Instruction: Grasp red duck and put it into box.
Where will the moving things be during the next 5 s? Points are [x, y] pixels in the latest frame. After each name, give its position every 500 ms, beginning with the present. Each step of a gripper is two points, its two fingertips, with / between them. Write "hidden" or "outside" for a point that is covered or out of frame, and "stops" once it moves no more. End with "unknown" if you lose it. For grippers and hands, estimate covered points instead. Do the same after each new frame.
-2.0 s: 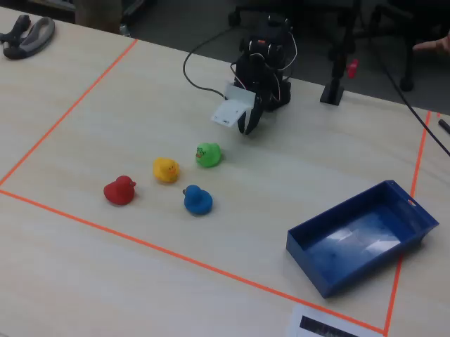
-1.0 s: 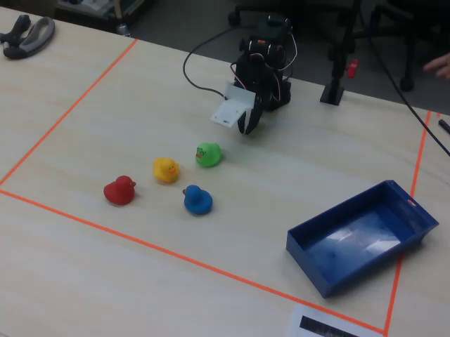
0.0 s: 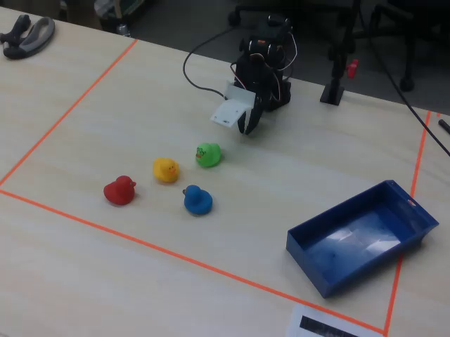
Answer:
gripper: [244, 133]/[244, 133] [244, 133]/[244, 133] [244, 133]/[244, 133] [244, 133]/[244, 134] [244, 133]/[244, 133] [233, 126]/[236, 127] [165, 97]/[182, 110] [121, 142]/[136, 158] [114, 170]/[129, 187] [114, 177]/[127, 195] [111, 185]/[120, 198]

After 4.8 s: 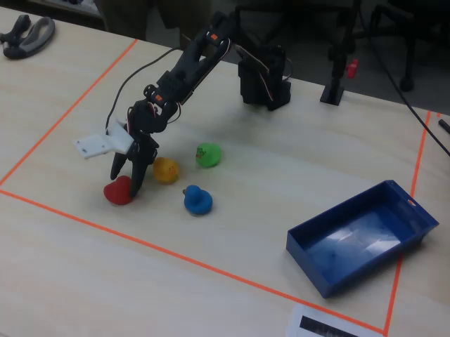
red rubber duck: [120, 191] [122, 182] [194, 169] [303, 169] [361, 184] [377, 212] [375, 220] stops
gripper: [111, 182]/[124, 199] [111, 185]/[113, 188] [169, 165]/[171, 167] [311, 173]/[316, 174] [366, 185]/[372, 185] [368, 210]/[394, 212] [328, 164]/[329, 164] [257, 125]/[257, 125] [249, 141]/[249, 141] [255, 137]/[255, 137] [251, 136]/[255, 137]

